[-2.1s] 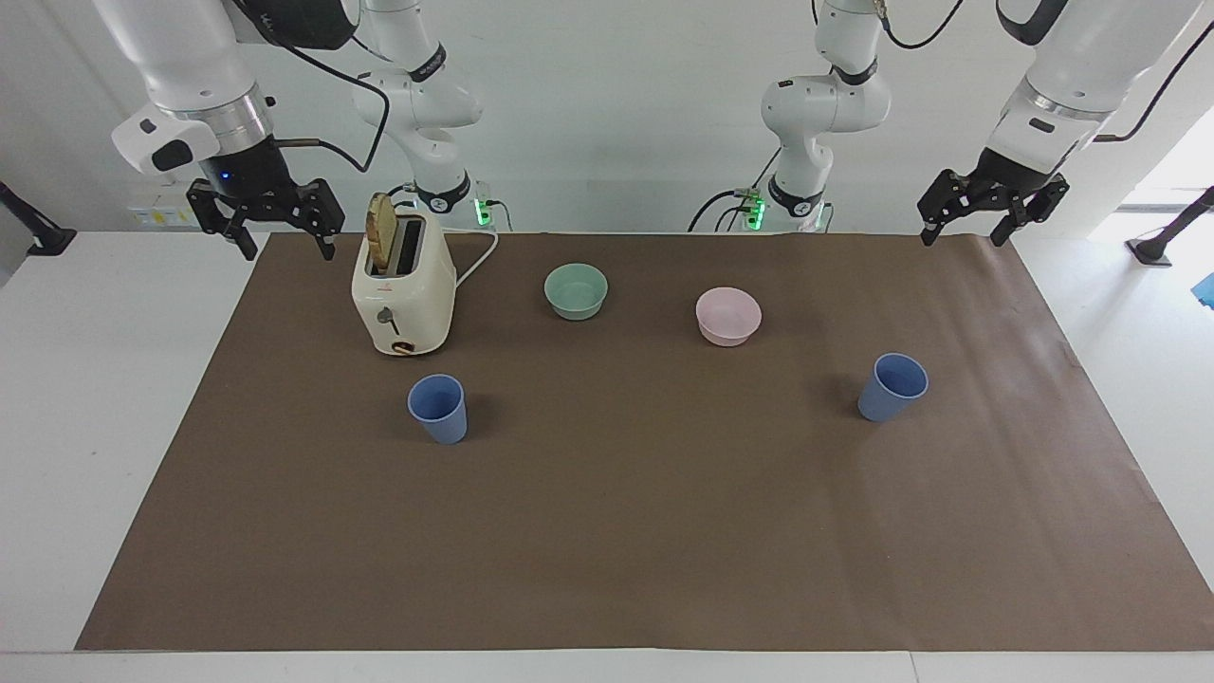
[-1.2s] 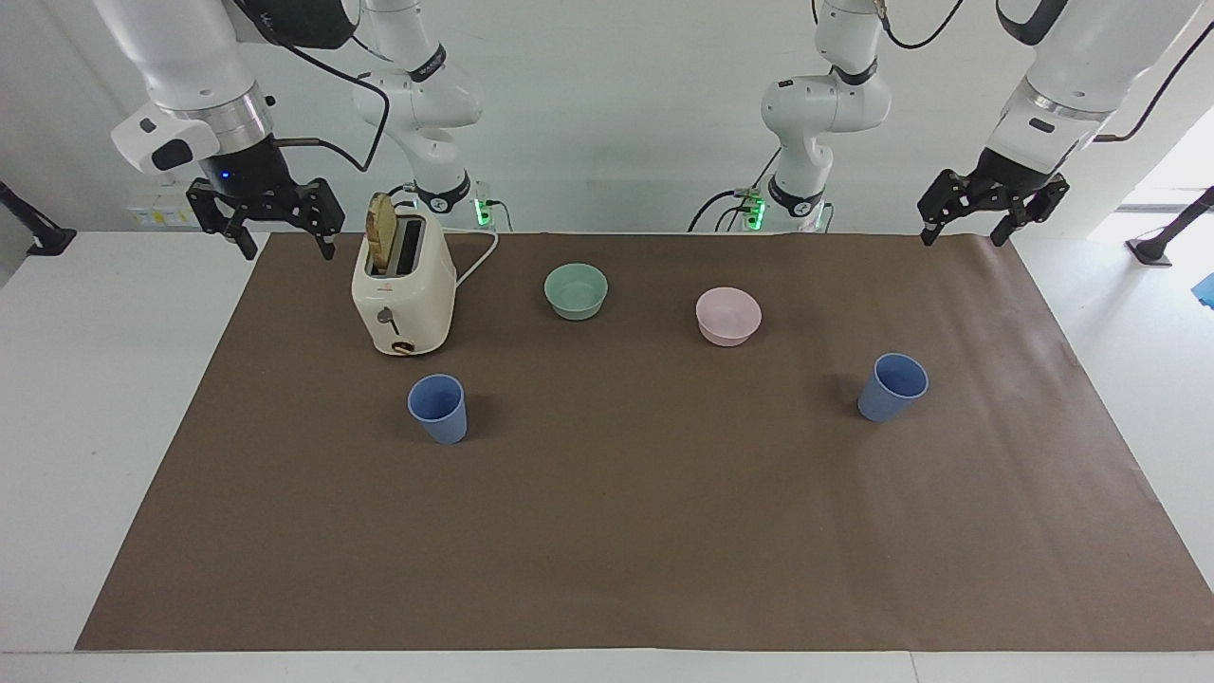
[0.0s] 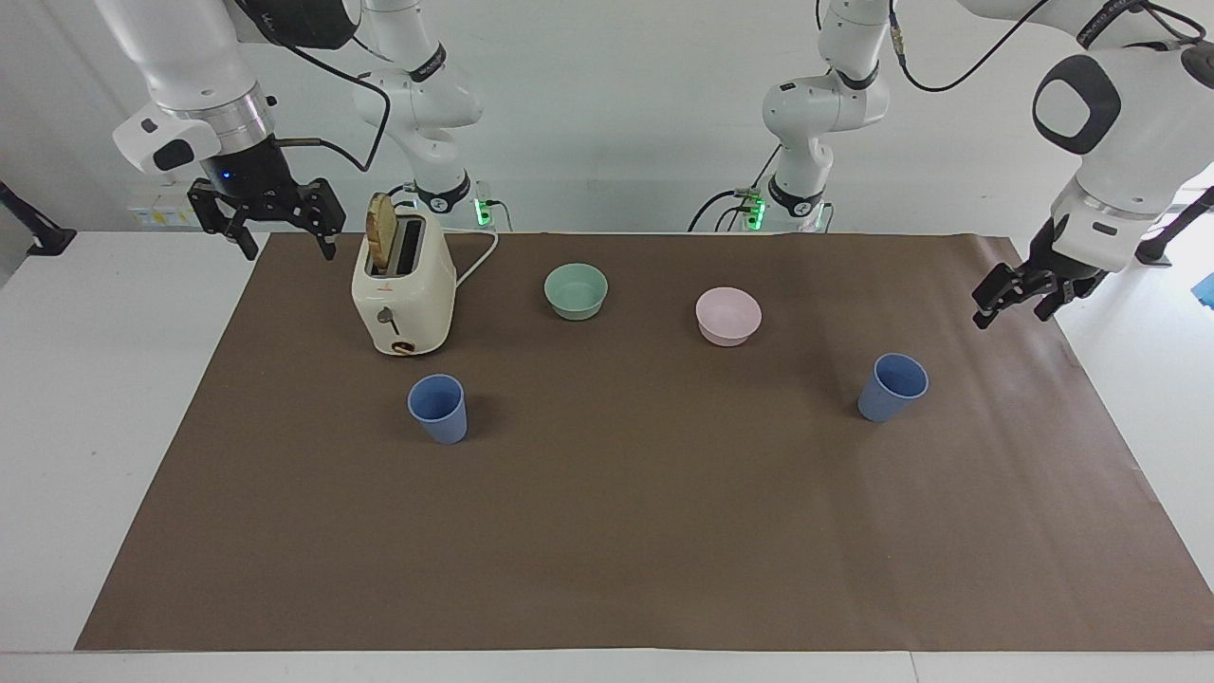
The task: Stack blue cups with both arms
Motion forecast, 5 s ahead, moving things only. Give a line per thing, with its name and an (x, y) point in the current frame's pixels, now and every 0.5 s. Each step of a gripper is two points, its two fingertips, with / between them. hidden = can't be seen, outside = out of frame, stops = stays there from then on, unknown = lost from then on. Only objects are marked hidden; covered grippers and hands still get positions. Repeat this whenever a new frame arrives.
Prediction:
blue cup: (892, 387) (892, 387) (892, 387) (895, 389) (875, 385) (783, 372) (693, 381) (667, 396) (655, 395) stops
robot's left gripper: (985, 325)/(1042, 316) (934, 367)/(981, 354) (899, 379)/(944, 366) (907, 383)/(926, 377) (928, 375)/(930, 375) (795, 354)/(797, 353) (706, 376)/(708, 375) (680, 389)/(682, 389) (669, 391)/(683, 387) (694, 399)/(741, 381) (806, 363)/(862, 353)

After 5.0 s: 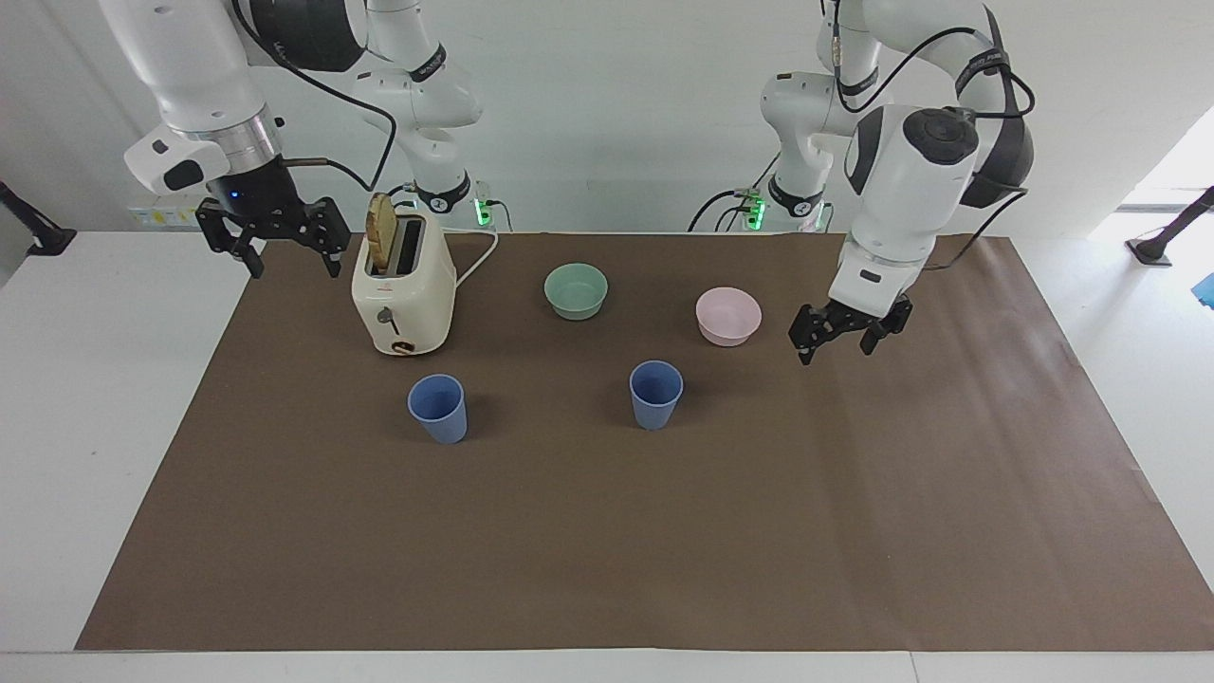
blue cup: (438, 408) (438, 408) (438, 408) (438, 408) (438, 408) (438, 409) (443, 413) (461, 408) (496, 383) (572, 363) (618, 352)
robot's left gripper: (810, 361)/(867, 351) (860, 327)/(922, 327) (897, 286)/(963, 291) (937, 227)/(1008, 233) (931, 223)/(1001, 227) stops
robot's right gripper: (262, 274)/(333, 274) (298, 330)/(365, 328) (325, 375)/(388, 371) (357, 400)/(417, 395) (375, 421)/(433, 415) (392, 423)/(431, 418) (419, 423)/(423, 422) (439, 412)/(441, 412) (473, 381)/(477, 381) (546, 360)/(549, 360) (598, 349)/(601, 349)

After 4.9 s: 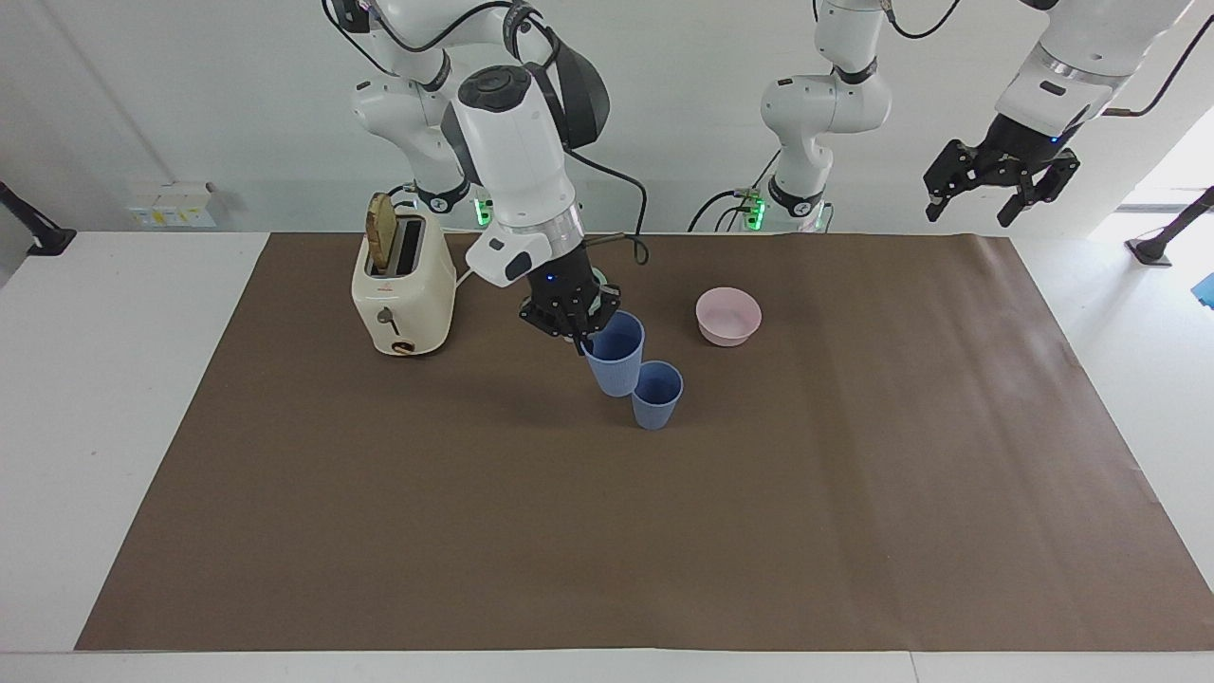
blue cup: (613, 353) (632, 350) (664, 360) (658, 366) (657, 371) (656, 380) stops
robot's right gripper: (585, 351)/(589, 351) (643, 351)/(647, 350) (637, 362)/(641, 361) (633, 367)/(636, 366) (630, 368)/(633, 368) (630, 382)/(636, 381) (610, 382)/(651, 378) (580, 379)/(638, 374) (497, 359)/(560, 358) (402, 333)/(470, 331) (322, 296)/(394, 296)

